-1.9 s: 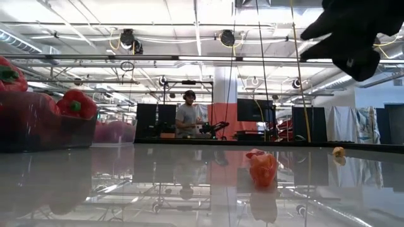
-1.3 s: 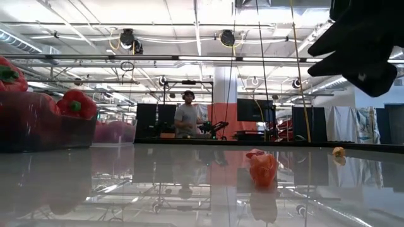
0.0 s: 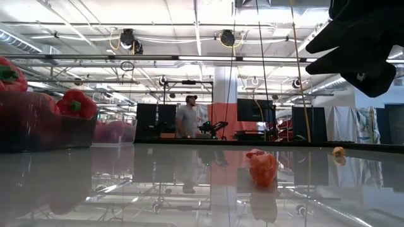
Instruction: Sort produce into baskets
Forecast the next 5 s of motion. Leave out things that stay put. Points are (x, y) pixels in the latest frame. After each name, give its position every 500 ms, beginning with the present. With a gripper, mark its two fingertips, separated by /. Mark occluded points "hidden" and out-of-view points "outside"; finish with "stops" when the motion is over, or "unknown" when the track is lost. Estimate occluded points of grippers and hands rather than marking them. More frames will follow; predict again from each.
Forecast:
red chili pepper: (258, 155) (262, 155) (266, 156) (268, 155) (246, 124) (216, 81) hidden hidden hidden hidden hidden
robot's left gripper: outside (226, 135)/(245, 135) (249, 145)/(271, 144) (259, 159)/(280, 159) (260, 144)/(262, 144) (166, 39)/(166, 38) outside outside outside outside outside
robot's right gripper: (308, 53)/(308, 71) (308, 54)/(308, 72) (310, 61)/(310, 78) (311, 64)/(311, 80) (311, 64)/(311, 80) (315, 61)/(315, 78) (315, 59)/(315, 76) (317, 75)/(317, 92) stops

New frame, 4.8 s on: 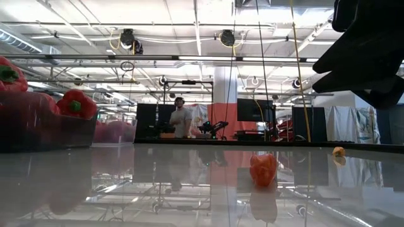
small yellow-orange pepper: (338, 152) (338, 152) (338, 152) (339, 152) (341, 152) (344, 153) (349, 153) (328, 134) (224, 56) hidden hidden
robot's left gripper: outside (240, 41)/(255, 19) outside outside outside outside (129, 17)/(129, 15) (126, 24)/(126, 22) (125, 25)/(125, 23) (122, 53)/(121, 52) (121, 54)/(121, 53)
robot's right gripper: (315, 74)/(315, 90) (307, 73)/(309, 89) (292, 82)/(300, 92) (326, 124)/(336, 128) (328, 132)/(338, 136) (333, 151)/(346, 153) (344, 164)/(357, 165) (337, 158)/(338, 158) (199, 39)/(199, 39) outside outside

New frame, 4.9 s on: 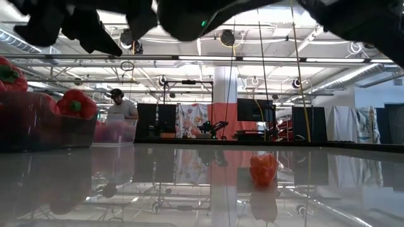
red-orange pepper: (263, 170) (263, 170) (263, 170) (263, 170) (263, 170) (263, 170) (262, 170) (231, 167) (174, 156) hidden hidden
robot's left gripper: (121, 54)/(121, 53) (122, 54)/(121, 52) (121, 54)/(121, 53) (121, 55)/(120, 53) (121, 60)/(121, 59) (127, 66)/(126, 65) (127, 66)/(126, 65) (127, 66)/(126, 65) (127, 67)/(127, 66) (132, 68)/(131, 67) (135, 71)/(135, 71)
robot's right gripper: outside outside outside outside/(47, 22) (227, 17)/(199, 39) (292, 109)/(239, 112) (279, 159)/(234, 152) (278, 192)/(260, 187) (91, 134)/(89, 132) outside outside

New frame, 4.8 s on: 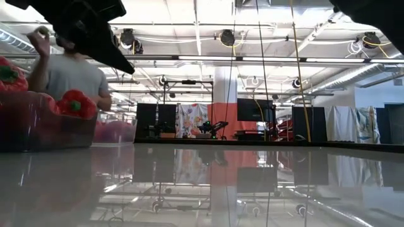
robot's left gripper: (133, 73)/(132, 73) (136, 70)/(135, 70) (137, 69)/(136, 69) (155, 31)/(155, 30) outside outside (105, 27)/(104, 25) (110, 46)/(110, 44) (113, 53)/(112, 52) (114, 61)/(114, 59) (114, 77)/(114, 76)
robot's right gripper: outside outside outside outside outside outside (201, 35)/(201, 35) (243, 79)/(243, 79) (280, 88)/(280, 88) (290, 91)/(290, 91) (288, 87)/(288, 87)

